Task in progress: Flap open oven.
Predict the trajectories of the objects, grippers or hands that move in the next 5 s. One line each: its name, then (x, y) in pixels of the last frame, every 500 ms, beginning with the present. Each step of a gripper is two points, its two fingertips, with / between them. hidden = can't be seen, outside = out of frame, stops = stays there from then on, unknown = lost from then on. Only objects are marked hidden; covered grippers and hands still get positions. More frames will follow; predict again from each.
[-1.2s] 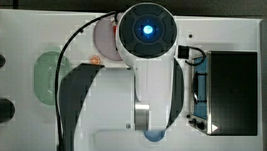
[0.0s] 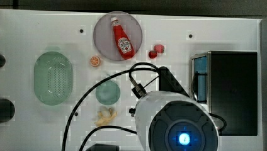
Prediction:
blue oven door with black handle: (200, 87) (200, 87) (200, 87) (200, 87) (200, 87) (200, 87) (200, 87) (197, 87) (187, 87) (180, 87) (179, 87)
gripper: (152, 109)/(146, 101) (162, 110)/(155, 102) (198, 104)/(190, 99) (215, 96)/(207, 94) (215, 94)/(208, 93) (209, 92)/(203, 91) (207, 91)/(201, 91) (199, 90)/(193, 89) (184, 85)/(178, 86) (167, 87)/(162, 87) (162, 90)/(157, 90)

